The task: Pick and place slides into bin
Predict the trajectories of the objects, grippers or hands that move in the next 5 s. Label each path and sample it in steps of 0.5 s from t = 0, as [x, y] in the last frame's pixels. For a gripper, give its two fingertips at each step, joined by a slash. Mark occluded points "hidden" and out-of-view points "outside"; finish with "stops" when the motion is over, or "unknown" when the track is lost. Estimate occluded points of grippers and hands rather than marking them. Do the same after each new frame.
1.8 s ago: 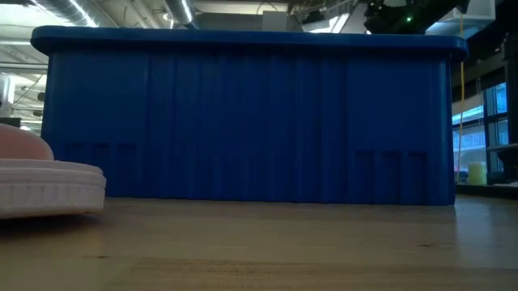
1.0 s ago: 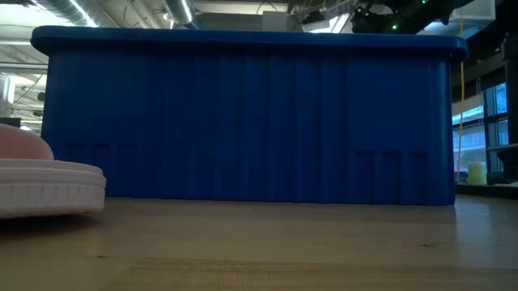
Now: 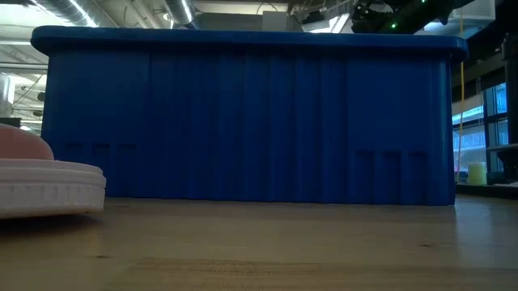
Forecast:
left gripper: outside outside outside outside outside outside outside outside [154, 118]/[175, 118] [146, 148]/[167, 148] [143, 157]/[166, 157]

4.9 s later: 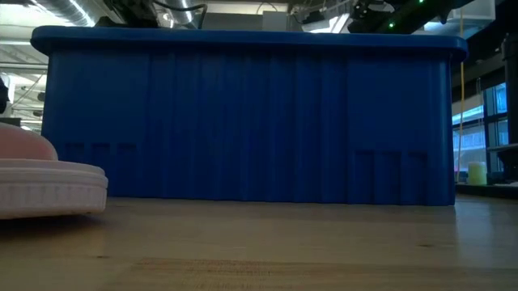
pink slide sandal: [47, 175] [47, 175] [47, 175] [47, 175] [47, 175] [47, 175] [47, 175] [43, 175] [37, 175] [30, 175] [29, 175]
left gripper: [144, 157]/[165, 157] [138, 157]/[172, 157] [132, 154]/[174, 154] [138, 111]/[180, 111] [142, 77]/[182, 77] outside outside outside outside [2, 150]/[28, 144] [2, 154]/[15, 150]

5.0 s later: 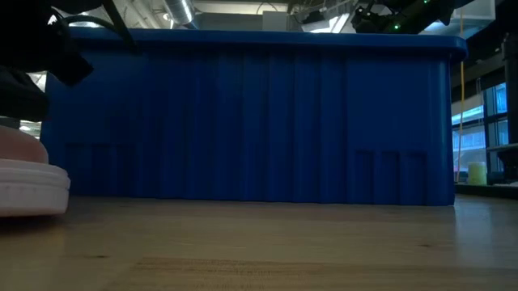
pink slide sandal: [29, 175] [13, 163] hidden hidden hidden hidden hidden hidden hidden hidden hidden
left gripper: [2, 154]/[15, 150] [0, 147]/[8, 145] outside outside outside [186, 101]/[206, 101] [180, 142]/[201, 142] [182, 146]/[203, 146] [180, 144]/[208, 144] [176, 145]/[213, 145] [176, 135]/[215, 135]
right gripper: [335, 74]/[359, 78] [335, 74]/[359, 78] [335, 74]/[359, 78] [335, 74]/[359, 79] [335, 75]/[359, 80] [334, 76]/[359, 81] [331, 90]/[355, 95] stops

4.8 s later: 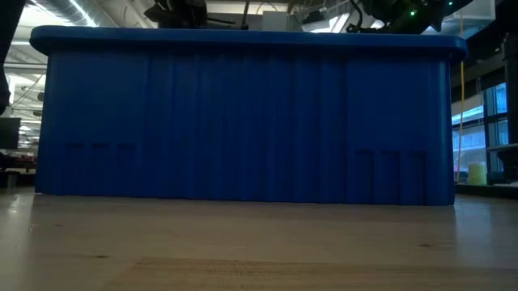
blue plastic bin: [248, 116] [248, 116] [248, 116] [248, 116] [240, 111] [236, 111] stops
left gripper: [176, 145]/[215, 145] [176, 120]/[215, 120] [166, 108]/[204, 108] [152, 120]/[188, 120] [159, 126]/[187, 126] [158, 142]/[185, 142] [158, 127]/[191, 127] [165, 118]/[198, 118] [171, 109]/[205, 109] [177, 109]/[211, 109] [179, 131]/[212, 131]

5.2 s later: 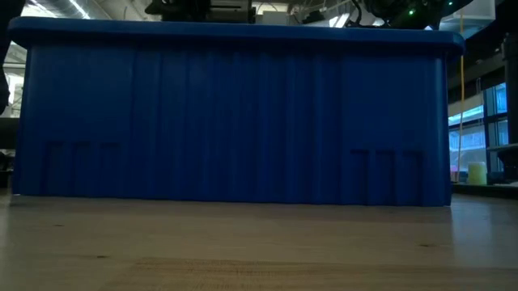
left gripper: [180, 137]/[212, 137] [180, 128]/[209, 128] [176, 132]/[204, 132] [174, 132]/[203, 132] [172, 132]/[206, 132] [187, 99]/[223, 99] [197, 96]/[231, 96] [193, 110]/[226, 110] [186, 124]/[218, 124] [179, 138]/[209, 138] [178, 128]/[212, 128]

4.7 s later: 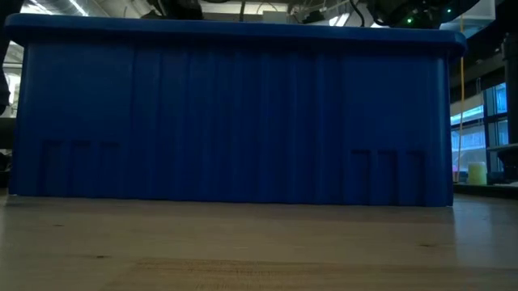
left gripper: [176, 144]/[206, 144] [177, 104]/[211, 104] [162, 55]/[196, 55] [125, 39]/[157, 39] [81, 53]/[113, 53] [52, 64]/[79, 64] [42, 72]/[64, 72] [43, 79]/[62, 79] [46, 85]/[61, 85] stops
right gripper: [330, 99]/[355, 103] [331, 98]/[355, 103] [340, 82]/[364, 87] [364, 61]/[388, 65] [397, 61]/[421, 65] [414, 65]/[437, 69] [420, 73]/[441, 76] [418, 82]/[438, 85] [417, 91]/[435, 95] [417, 97]/[435, 101] [417, 99]/[435, 102]

